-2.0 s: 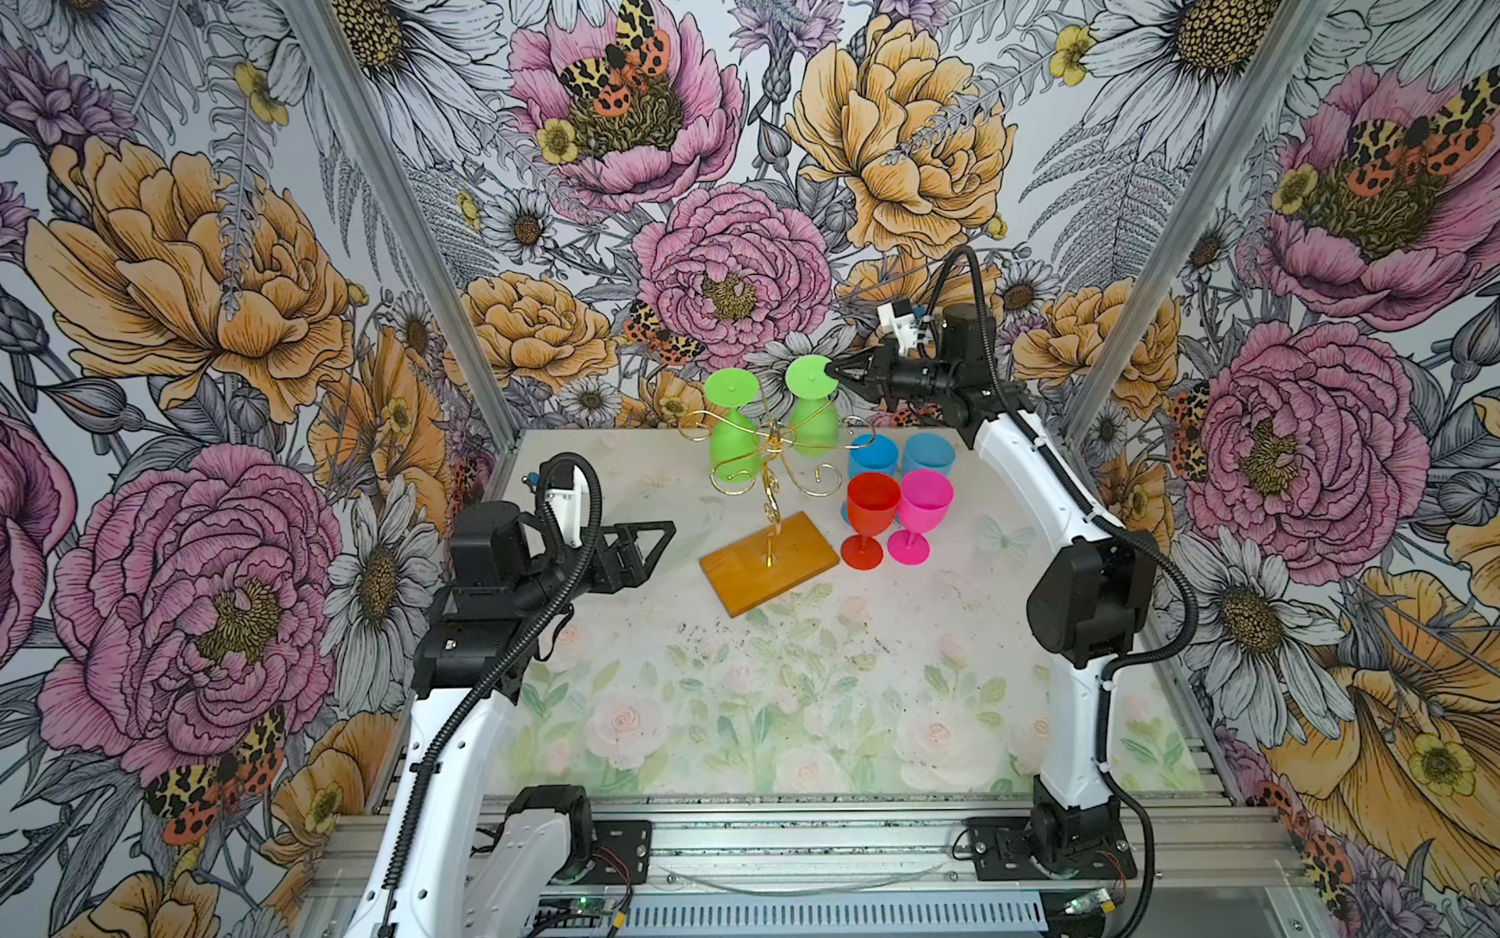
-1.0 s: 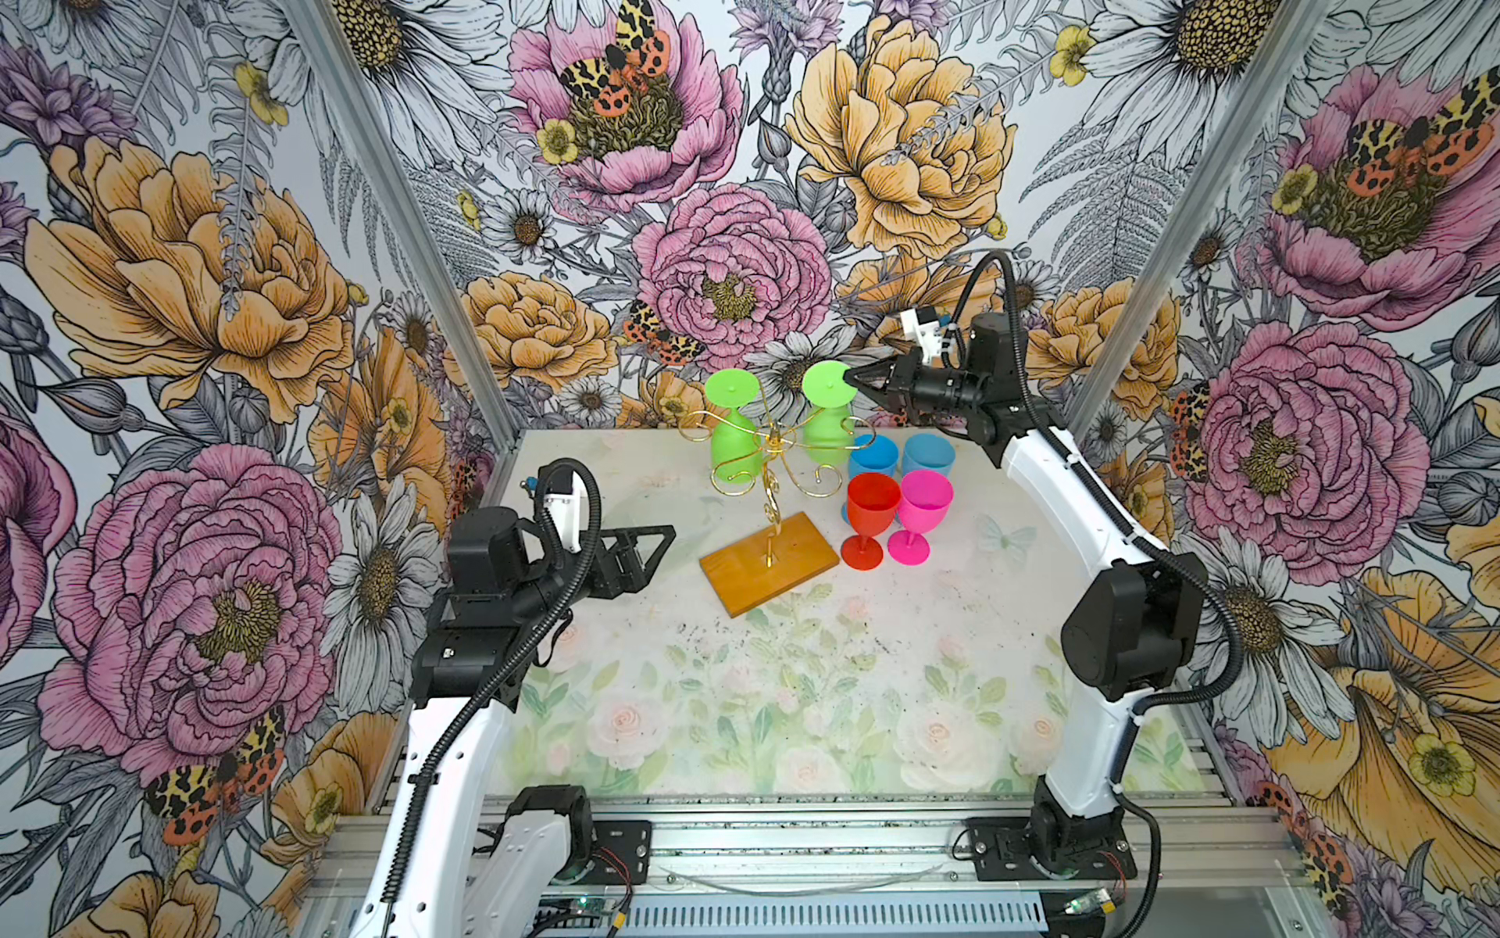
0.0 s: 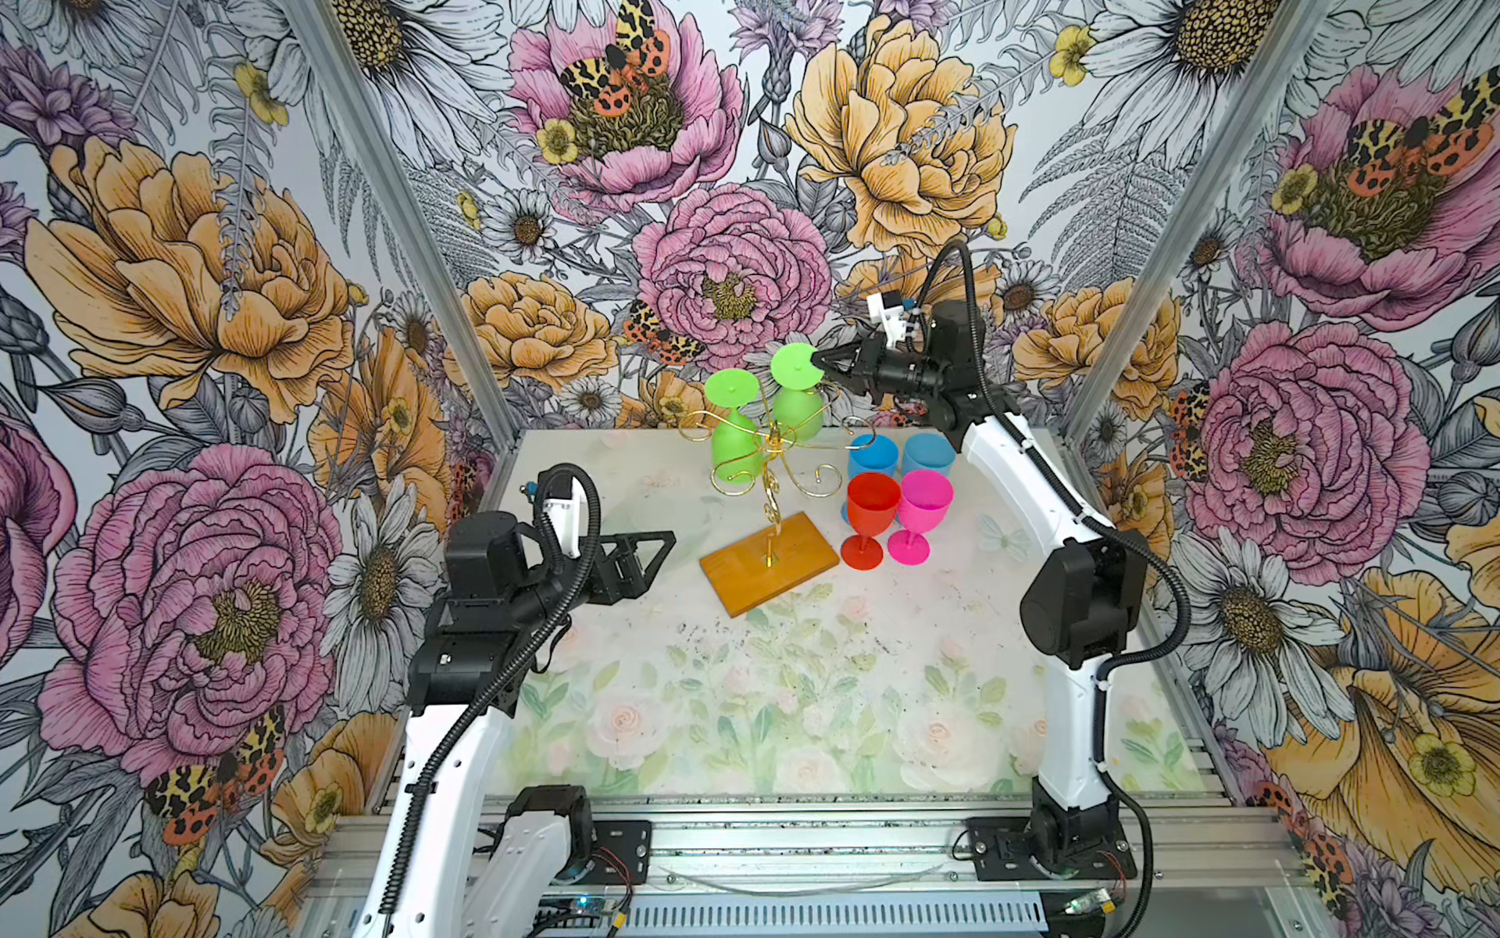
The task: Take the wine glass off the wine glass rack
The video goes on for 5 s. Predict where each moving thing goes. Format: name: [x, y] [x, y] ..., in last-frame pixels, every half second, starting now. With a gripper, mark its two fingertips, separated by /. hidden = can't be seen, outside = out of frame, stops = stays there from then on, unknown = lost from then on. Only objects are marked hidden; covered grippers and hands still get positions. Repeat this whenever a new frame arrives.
green plastic wine glass: [797, 394] [874, 384] [937, 458] [879, 577] [840, 622] [828, 607] stops
robot's left gripper: [628, 540]/[672, 538] [629, 537]/[672, 536] [697, 543]/[736, 559] [765, 587]/[795, 597] [797, 607]/[814, 610] [813, 613]/[824, 617] [806, 607]/[811, 608] [814, 610]/[817, 610] [816, 611]/[817, 611] [816, 619]/[818, 620] [817, 683]/[817, 686]
robot's right gripper: [817, 355]/[817, 356] [892, 342]/[892, 342] [969, 432]/[970, 432] [879, 597]/[880, 597] [854, 606]/[855, 606] [840, 596]/[840, 595] [846, 589]/[847, 589] [846, 587]/[847, 587] [846, 587]/[852, 583] [881, 566]/[903, 572] [875, 557]/[903, 571]

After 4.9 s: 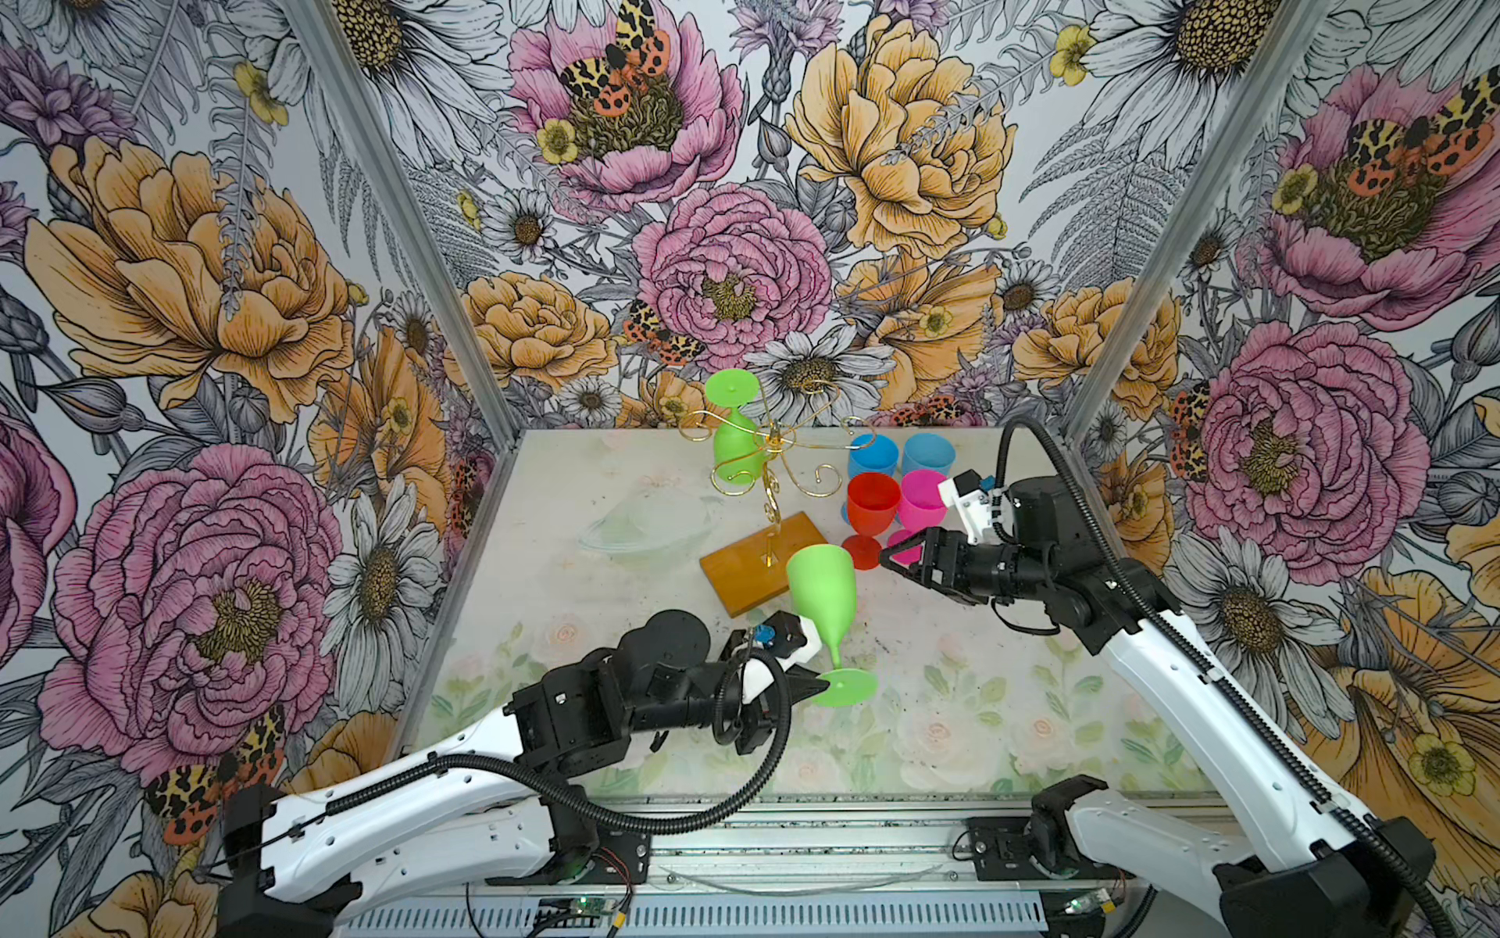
green plastic wine glass: [827, 612] [820, 610] [809, 612] [802, 612] [802, 612] [837, 605] [874, 585] [879, 579] [868, 575] [861, 571] [859, 567]
robot's left gripper: [824, 680]/[825, 683] [806, 691]/[807, 693] [781, 685]/[780, 687] [761, 676]/[760, 677] [756, 664]/[749, 673] [773, 660]/[758, 697] [756, 616]/[799, 671] [676, 583]/[740, 611] [682, 591]/[744, 618] [677, 593]/[739, 619] [669, 578]/[734, 603]
robot's right gripper: [879, 557]/[908, 571] [870, 544]/[897, 556] [835, 563]/[860, 568] [838, 581]/[851, 583] [843, 588]/[844, 588] [868, 591]/[869, 591] [917, 558]/[919, 558] [911, 556]/[912, 556] [897, 549]/[897, 549] [892, 542]/[892, 541] [884, 540]/[893, 539]

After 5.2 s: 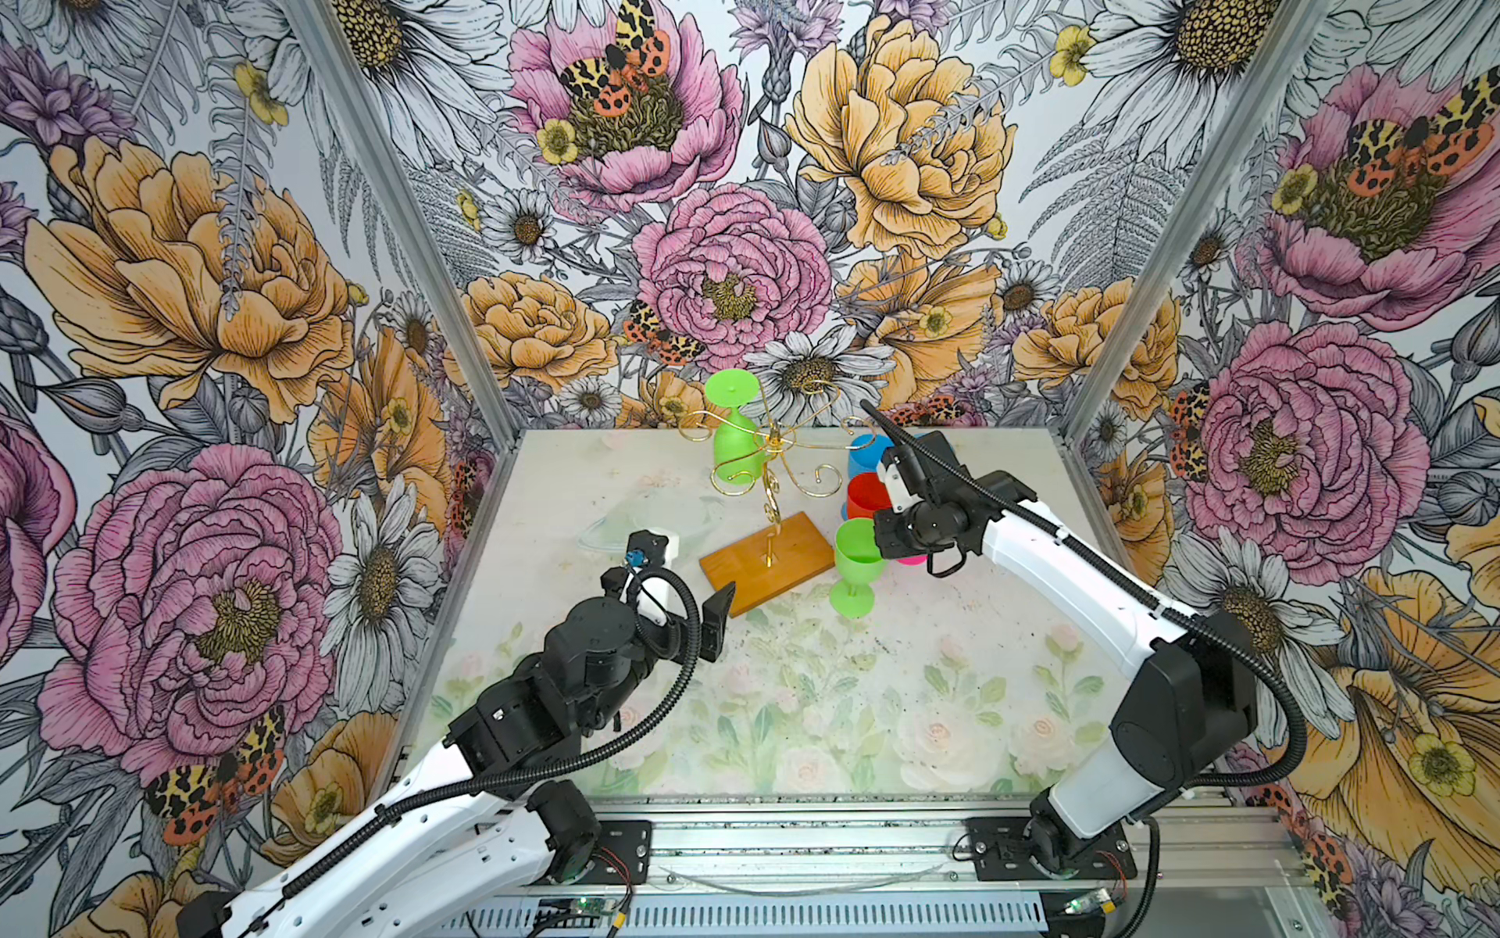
green plastic wine glass: [736, 431] [736, 431] [736, 431] [736, 431] [736, 431] [736, 431] [736, 429] [736, 428] [730, 422] [726, 413] [730, 401]
robot's left gripper: [665, 562]/[733, 586] [614, 489]/[678, 486] [636, 422]/[678, 409] [674, 411]/[697, 396] [698, 403]/[716, 386] [705, 394]/[718, 380] [714, 397]/[722, 385] [719, 394]/[723, 388] [721, 388]/[723, 386] [722, 386]/[723, 385] [716, 371]/[717, 370]
robot's right gripper: [877, 540]/[893, 537] [878, 544]/[918, 539] [891, 558]/[929, 552] stops

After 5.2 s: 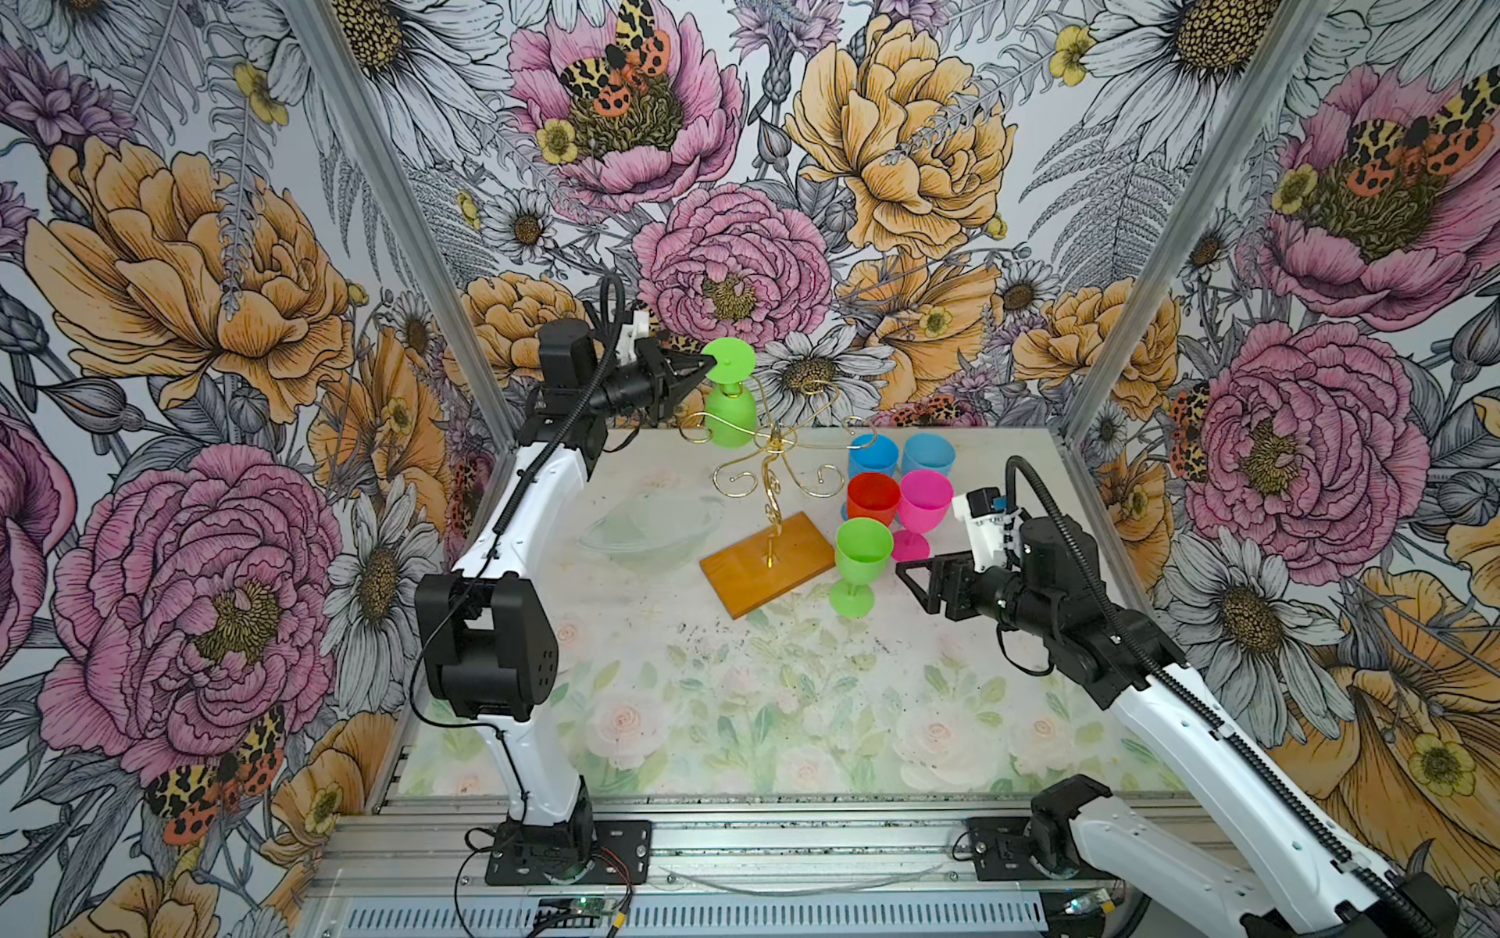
green plastic wine glass: [731, 396] [740, 399] [746, 405] [742, 411] [727, 415] [688, 415] [627, 439] [660, 545] [757, 660] [802, 681] [813, 650]
robot's left gripper: [714, 362]/[714, 360] [720, 363]/[720, 361] [731, 367]/[731, 365] [720, 374]/[720, 373] [707, 382]/[707, 381] [669, 379]/[669, 378] [623, 398]/[624, 397] [639, 535]/[640, 535] [765, 700]/[766, 702] [829, 740]/[830, 742] [811, 720]/[810, 722]
robot's right gripper: [899, 567]/[934, 562] [899, 568]/[934, 563] [902, 570]/[937, 564] [902, 569]/[937, 565] [904, 568]/[939, 564] [904, 568]/[938, 565] [903, 568]/[937, 566] [900, 569]/[932, 570] [895, 583]/[927, 587] [889, 593]/[919, 597] [868, 576]/[893, 580]

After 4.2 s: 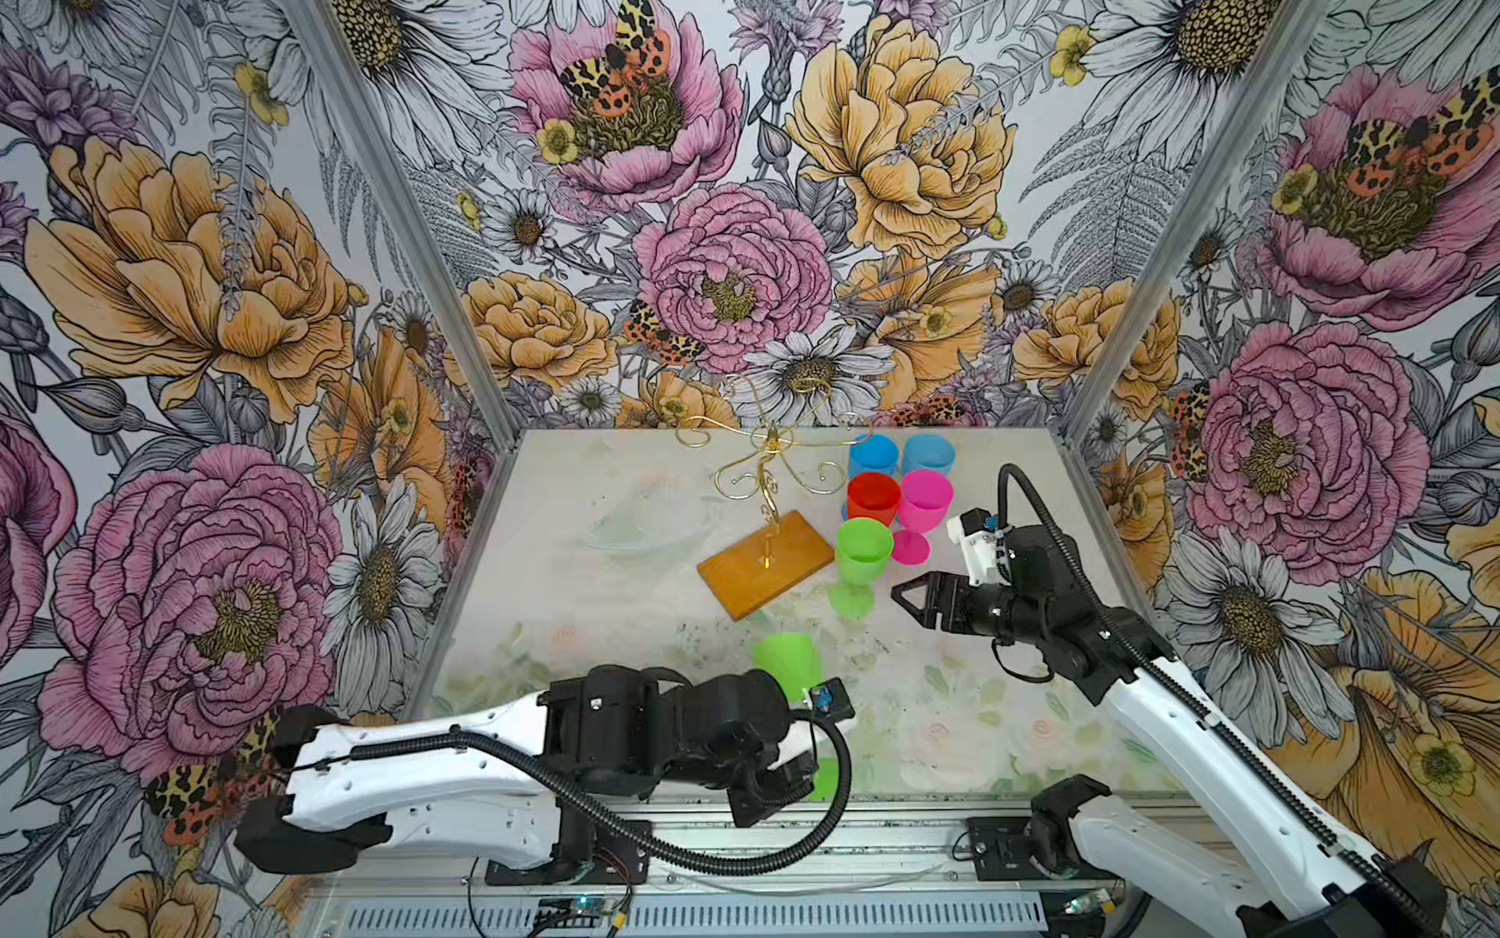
green plastic wine glass: [795, 699] [806, 668] [818, 638] [817, 623] [816, 620] [823, 621] [848, 627] [903, 629] [938, 602] [941, 588] [928, 578]
robot's left gripper: [810, 762]/[811, 765] [824, 744]/[824, 747] [802, 708]/[801, 710] [774, 683]/[773, 685] [770, 671]/[768, 672] [769, 669]/[764, 673] [793, 672]/[771, 703] [759, 616]/[796, 665] [679, 588]/[741, 614] stops
robot's right gripper: [894, 592]/[926, 597] [880, 583]/[908, 587] [857, 586]/[880, 588] [852, 596]/[869, 597] [851, 601]/[860, 602] [855, 605]/[858, 605] [879, 611]/[880, 611] [944, 616]/[945, 616] [976, 589]/[977, 589] [974, 571]/[975, 571] [959, 557]/[961, 557]

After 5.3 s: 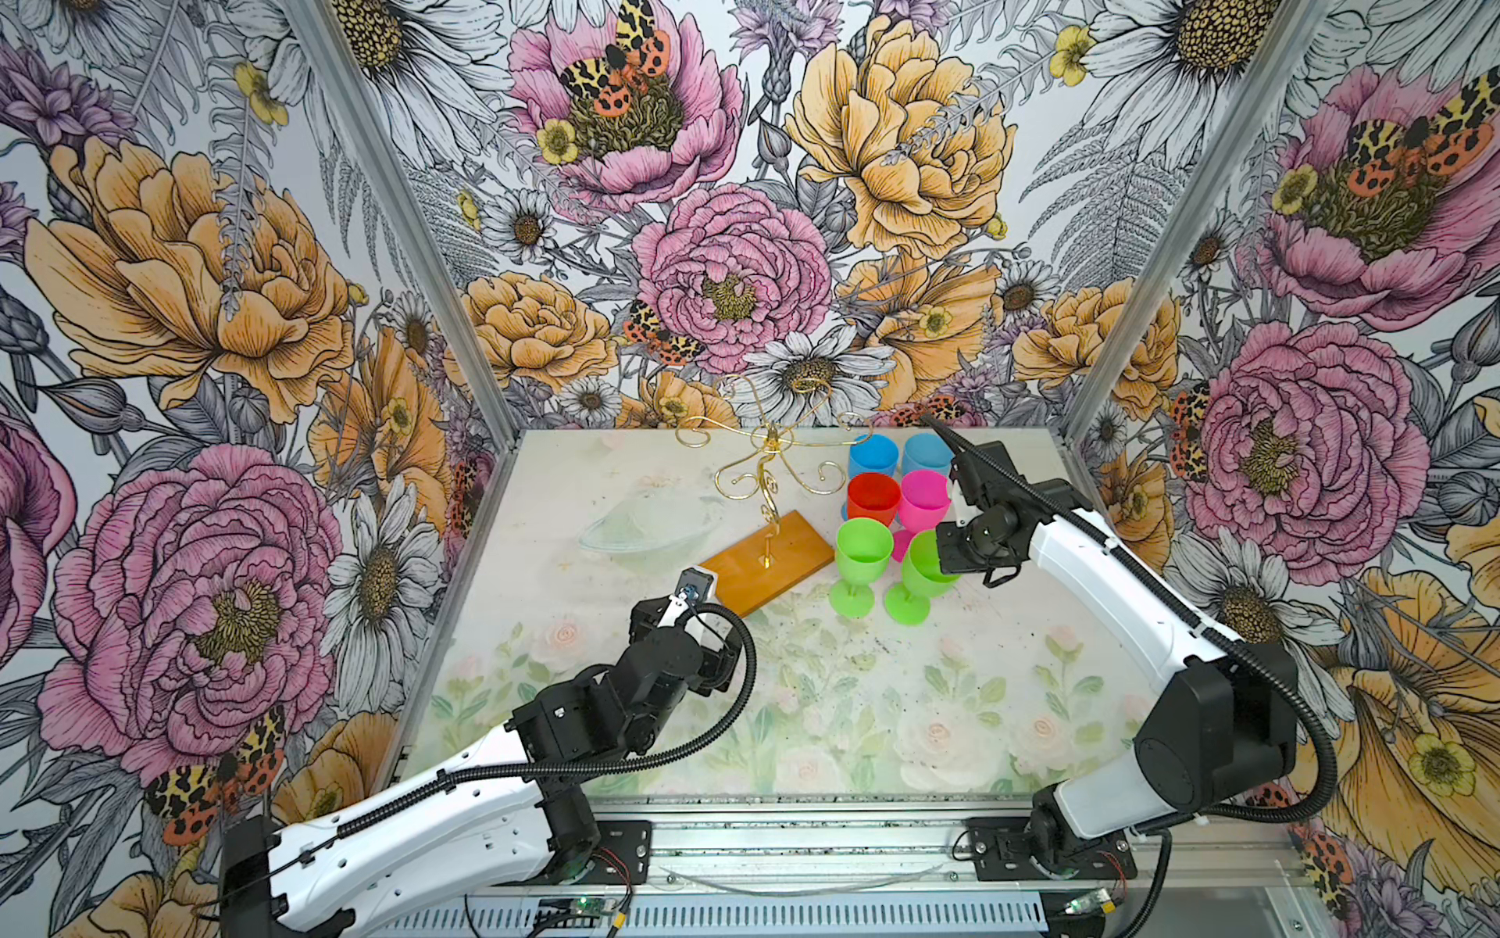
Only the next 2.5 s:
robot's left gripper: [676, 598]/[736, 623] [668, 603]/[728, 627] [660, 605]/[721, 628] [656, 605]/[718, 627] [600, 576]/[668, 575] [561, 567]/[622, 558]
robot's right gripper: [956, 558]/[957, 558] [947, 555]/[956, 554] [939, 551]/[951, 551] [935, 543]/[955, 543] [997, 503]/[1054, 512] [1003, 548]/[1065, 567]

